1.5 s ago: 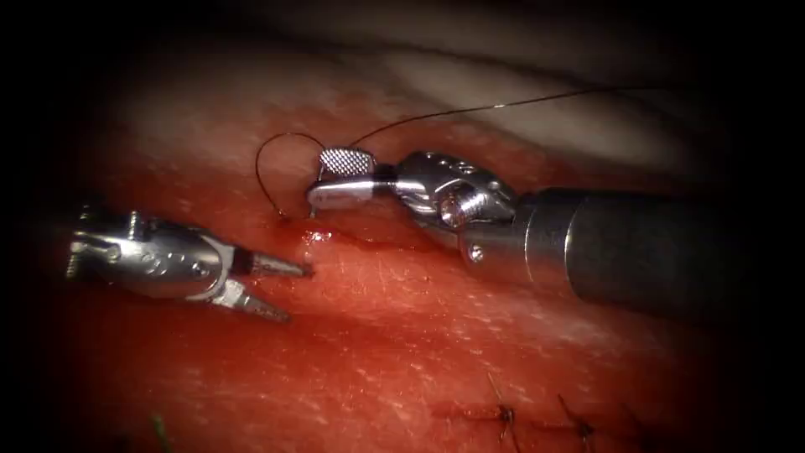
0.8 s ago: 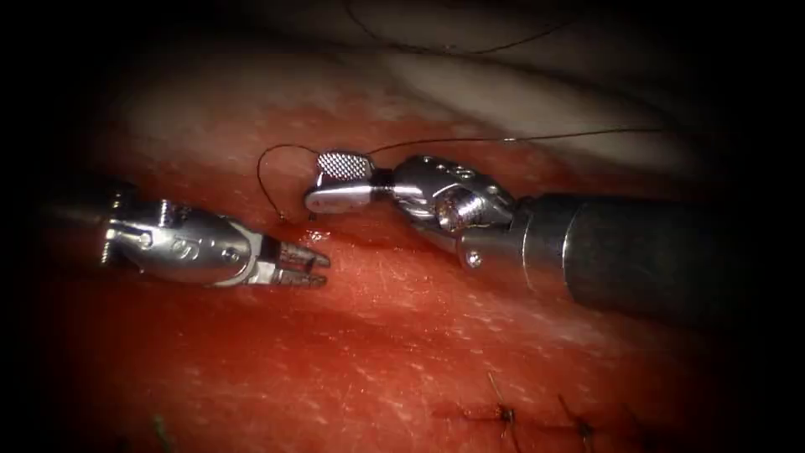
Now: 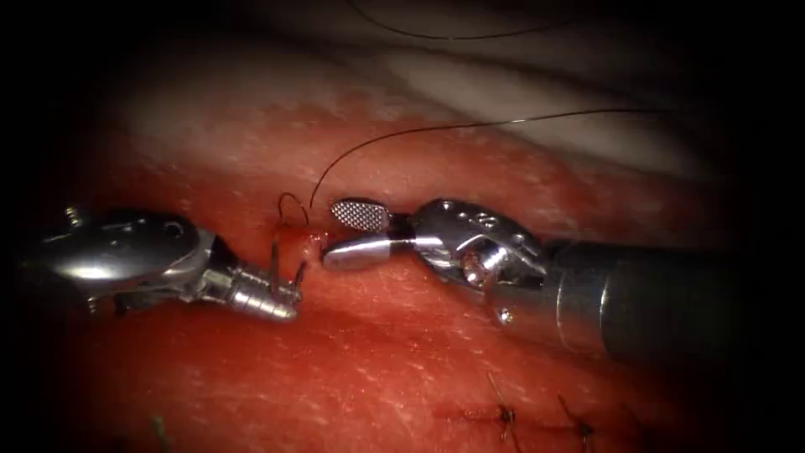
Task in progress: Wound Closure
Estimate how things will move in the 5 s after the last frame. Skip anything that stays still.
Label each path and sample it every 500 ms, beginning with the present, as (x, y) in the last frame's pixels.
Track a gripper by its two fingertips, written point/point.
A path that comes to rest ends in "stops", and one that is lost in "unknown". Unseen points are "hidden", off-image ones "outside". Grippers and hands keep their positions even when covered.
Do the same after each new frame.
curved suture needle: (291, 279) (258, 252) (225, 225) (197, 205) (186, 212) (163, 200) (131, 167) (138, 166) (145, 165) stops
black suture thread: (447, 101) (429, 100) (411, 99) (389, 101) (354, 117) (327, 136) (311, 163) (292, 189) (274, 215) (267, 217) (263, 213)
left gripper: (301, 296)/(296, 315) (262, 260)/(255, 281) (223, 224)/(215, 247) (191, 198)/(181, 223) (183, 211)/(177, 235) (146, 206)/(142, 227) (83, 181)/(81, 195) (97, 179)/(94, 193) (110, 177)/(107, 190) stops
right gripper: (331, 208)/(322, 258) (320, 213)/(309, 264) (308, 218)/(295, 271) (291, 232)/(277, 281) (249, 285)/(241, 311) (242, 301)/(236, 335) (271, 280)/(263, 354) (238, 340)/(233, 388) (204, 401)/(202, 422) (220, 383)/(218, 399) (248, 346)/(246, 360)

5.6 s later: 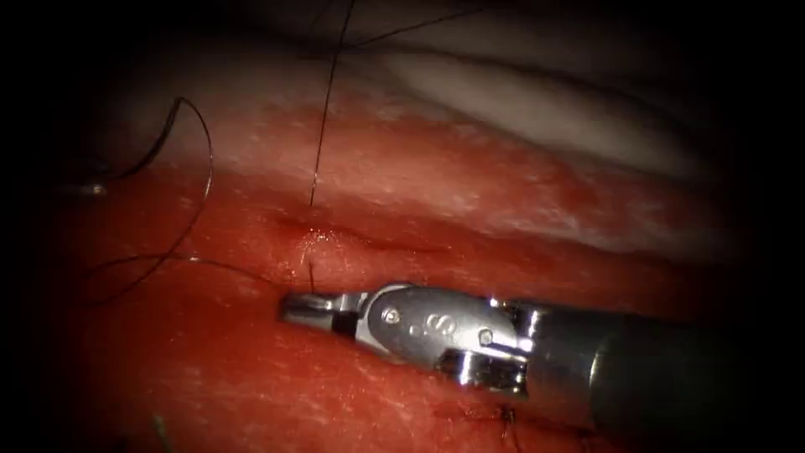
black suture thread: (258, 208) (276, 190) (294, 172) (306, 161) (298, 177) (290, 194) (285, 202) (292, 175) (296, 164) (287, 173) (264, 195)
right gripper: (282, 302)/(279, 315) (303, 283)/(302, 321) (325, 264)/(324, 327) (342, 249)/(342, 332) outside outside outside (335, 245)/(330, 325) (310, 252)/(306, 298) (275, 282)/(273, 298) (247, 342)/(248, 362)

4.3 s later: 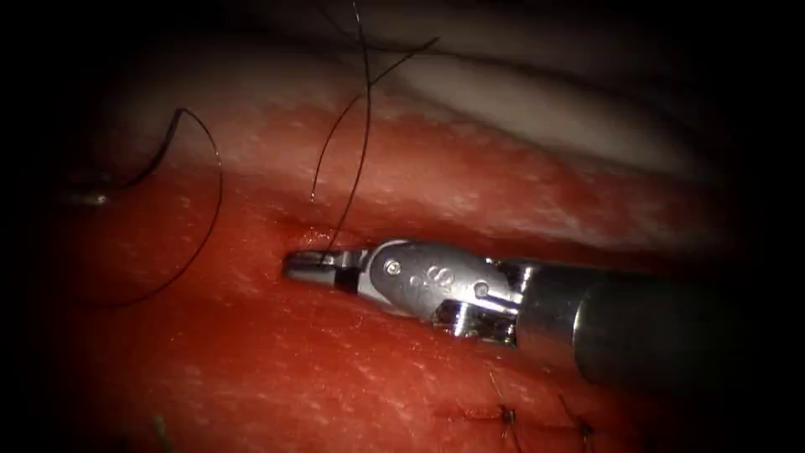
black suture thread: (296, 164) (273, 186) (251, 209) (247, 216) (301, 176) (296, 177) (292, 185) (277, 215) (275, 239) (321, 239) (321, 233)
right gripper: (286, 258)/(283, 272) (258, 318)/(258, 337) (231, 378)/(234, 401) (229, 394)/(233, 432) (312, 259)/(311, 340) (318, 238)/(315, 300) (309, 260)/(307, 273) outside outside outside (294, 269)/(293, 351)

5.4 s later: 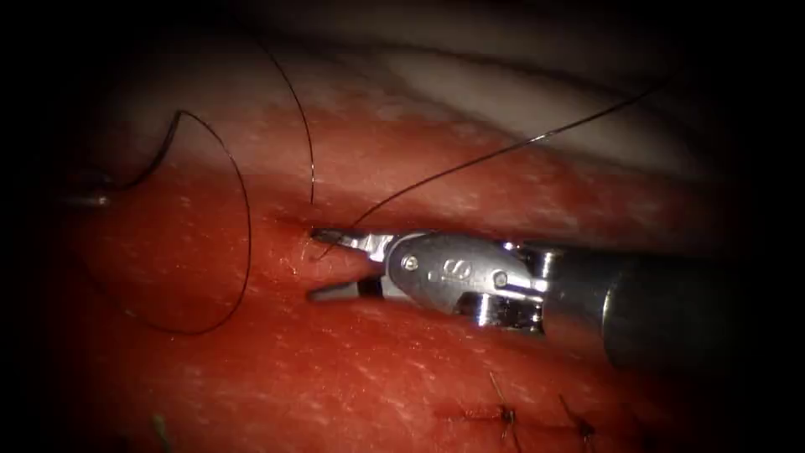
black suture thread: (321, 208) (333, 226) (333, 258) (296, 258) (277, 176) (277, 174) (267, 174) (267, 176) (277, 212) (278, 219) (287, 208)
left gripper: (111, 186)/(107, 200) (111, 189)/(107, 203) (107, 174)/(103, 187) (107, 174)/(103, 187) (107, 174)/(103, 187) (107, 175)/(103, 189) (107, 176)/(103, 190) (107, 176)/(103, 190) (107, 176)/(103, 190) (107, 170)/(103, 184) (108, 155)/(104, 170)
right gripper: (311, 233)/(307, 297) (309, 269)/(307, 283) (259, 396)/(257, 413) outside (282, 362)/(287, 447) (343, 250)/(340, 323) (309, 240)/(306, 254) (318, 259)/(314, 272) (318, 356)/(315, 371) (315, 374)/(311, 413) (357, 336)/(352, 432)

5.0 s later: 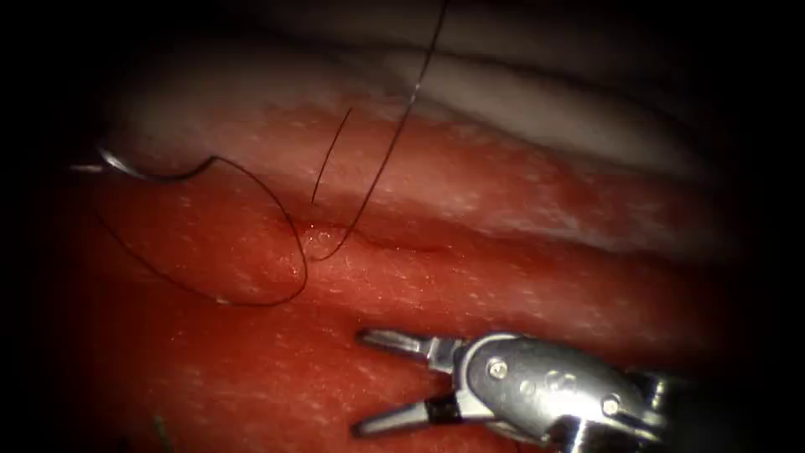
curved suture needle: (156, 175) (131, 210) (78, 229) (66, 220) (91, 208) (91, 208) (91, 208) (101, 205) stops
black suture thread: (287, 208) (287, 214) (264, 239) (273, 205) (276, 201) (274, 203) (274, 206) (272, 206) (263, 199) (259, 195) (254, 195)
left gripper: (108, 155)/(104, 170) (82, 196)/(77, 232) (31, 220)/(28, 258) outside outside (222, 102)/(223, 158) (249, 152)/(249, 209) (287, 194)/(286, 248) stops
right gripper: (357, 336)/(352, 432) (452, 186)/(433, 258) (416, 180)/(392, 240) (418, 188)/(395, 249) (416, 183)/(393, 243) (390, 171)/(372, 218) (335, 167)/(329, 185) (314, 157)/(312, 162) (307, 162)/(306, 168) (303, 159)/(301, 167) (301, 155)/(299, 163)

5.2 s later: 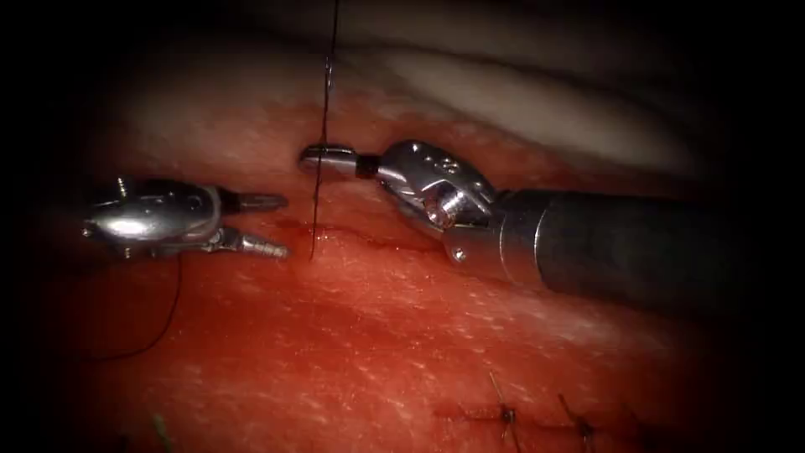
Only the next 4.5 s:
curved suture needle: (101, 205) (101, 205) (111, 197) (117, 191) stops
black suture thread: (252, 195) (262, 195) (266, 188) (264, 181) (259, 179) (255, 177) (244, 176) (245, 184) (250, 186) (257, 193)
left gripper: (287, 201)/(288, 253) (270, 202)/(271, 254) (292, 156)/(298, 210) (315, 117)/(323, 163) (327, 105)/(330, 135) (339, 93)/(338, 107) (308, 125)/(306, 140) (305, 155)/(305, 172) (312, 139)/(314, 167) (297, 77)/(301, 124)
right gripper: (301, 154)/(298, 161) (358, 123)/(348, 175) (403, 135)/(391, 192) (403, 147)/(391, 206) (393, 152)/(382, 212) (383, 156)/(373, 218) (303, 181)/(293, 255) (283, 194)/(255, 257) (262, 216)/(252, 238) (283, 277)/(279, 290)

